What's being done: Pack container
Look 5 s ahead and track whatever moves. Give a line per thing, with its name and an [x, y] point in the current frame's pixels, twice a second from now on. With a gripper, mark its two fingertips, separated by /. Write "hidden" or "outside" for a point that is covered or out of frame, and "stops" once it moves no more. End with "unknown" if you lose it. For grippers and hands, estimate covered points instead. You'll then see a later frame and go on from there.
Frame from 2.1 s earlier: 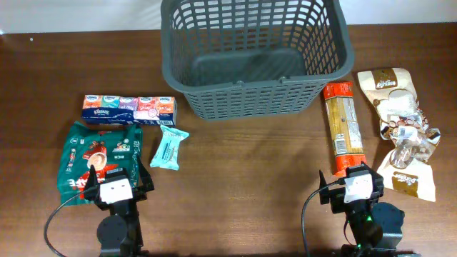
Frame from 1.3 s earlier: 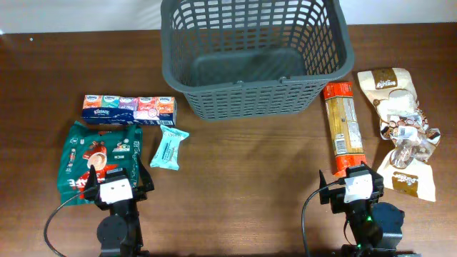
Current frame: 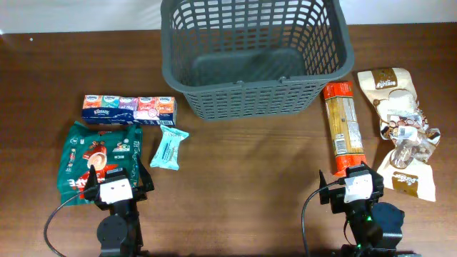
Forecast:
robot's left gripper: [96, 166]/[136, 156] [107, 165]/[146, 158] [94, 141]/[137, 134] [53, 82]/[99, 73] [56, 100]/[101, 91] [77, 130]/[108, 123] [109, 132]/[137, 133] [114, 156]/[140, 156] [110, 165]/[137, 163] [119, 162]/[119, 162] [120, 159]/[120, 159]
robot's right gripper: [322, 171]/[359, 162] [322, 171]/[360, 162] [318, 169]/[355, 160] [344, 145]/[390, 139] [396, 79]/[449, 75] [399, 87]/[447, 87] stops

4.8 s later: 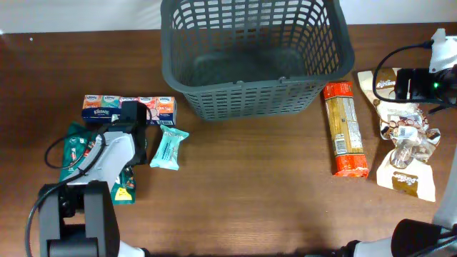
green Nescafe coffee bag: [99, 163] [99, 162] [99, 162] [99, 162] [96, 164] [93, 166] [93, 166] [93, 166] [94, 164] [103, 158] [101, 152]
robot's left gripper: [120, 162]/[120, 162] [117, 135]/[117, 135] [104, 135]/[131, 132] [102, 153]/[134, 146] [89, 162]/[116, 152] [58, 153]/[92, 141] [39, 157]/[77, 148] [44, 172]/[76, 163] [64, 173]/[88, 165] [89, 159]/[90, 159] [86, 156]/[88, 156]

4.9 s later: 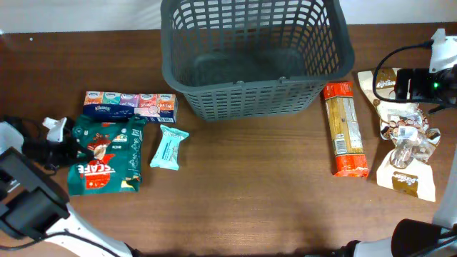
green Nescafe coffee bag: [106, 155] [74, 131] [60, 91] [90, 34] [168, 3] [239, 30] [237, 58] [233, 66] stops
robot's left gripper: [90, 157]/[91, 156] [45, 131]/[47, 131] [48, 91]/[51, 90] [45, 7]/[49, 8] outside [220, 14]/[221, 15] [228, 22]/[244, 35] outside/[186, 13] [57, 60]/[100, 42] [101, 91]/[123, 67] [120, 114]/[136, 88]

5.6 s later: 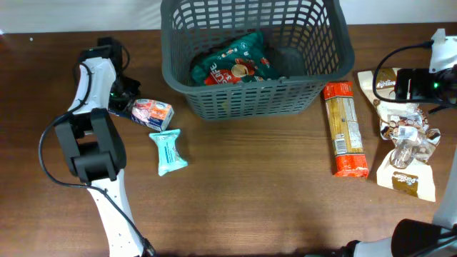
Kleenex tissue multipack: [130, 107] [119, 95] [93, 33] [197, 30] [261, 35] [264, 50] [266, 61] stops
robot's left gripper: [132, 111]/[135, 106] [115, 91]/[121, 86] outside outside/[236, 9] [258, 33]/[259, 43] [245, 20]/[258, 56] [116, 15]/[167, 37] [88, 75]/[132, 71] [94, 102]/[132, 97] [131, 152]/[161, 133] [149, 169]/[172, 148]

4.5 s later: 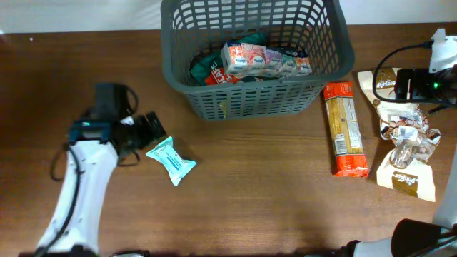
small teal wipes packet: [171, 161] [171, 161] [170, 162] [157, 144] [138, 75] [174, 24] [220, 52] [206, 76] [203, 79] stops
robot's left gripper: [131, 152]/[161, 133] [149, 169]/[172, 148] [161, 172]/[182, 153] [169, 164]/[170, 163] [102, 48]/[104, 46] [185, 2]/[189, 5] [228, 36]/[230, 39] [223, 37]/[232, 55] outside/[209, 4] [32, 33]/[85, 27] [21, 78]/[67, 64]
robot's right gripper: [397, 88]/[443, 88] [397, 88]/[443, 88] [397, 88]/[443, 88] [397, 88]/[443, 88] [397, 88]/[443, 88] [397, 88]/[443, 88] [397, 88]/[443, 88] [397, 88]/[443, 88] [397, 88]/[443, 88] [399, 77]/[445, 77] [386, 90]/[428, 96]

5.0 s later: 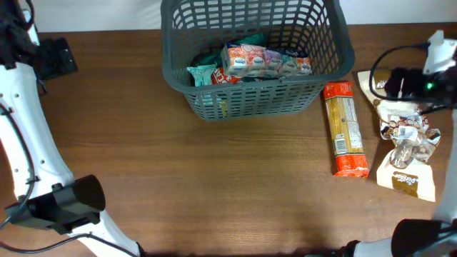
beige and brown pouch with clear window: [410, 163] [410, 163] [410, 162] [409, 159] [416, 147] [438, 114] [424, 54] [326, 21] [279, 26] [273, 54] [276, 59]
robot's right gripper: [386, 90]/[428, 96] [377, 129]/[413, 142] [391, 141]/[421, 158] [387, 152]/[408, 163] [400, 157]/[401, 157] [447, 113]/[447, 113] [444, 37]/[445, 37] [306, 5]/[306, 5] [280, 33]/[280, 33] [282, 53]/[295, 45] [305, 29]/[330, 19]

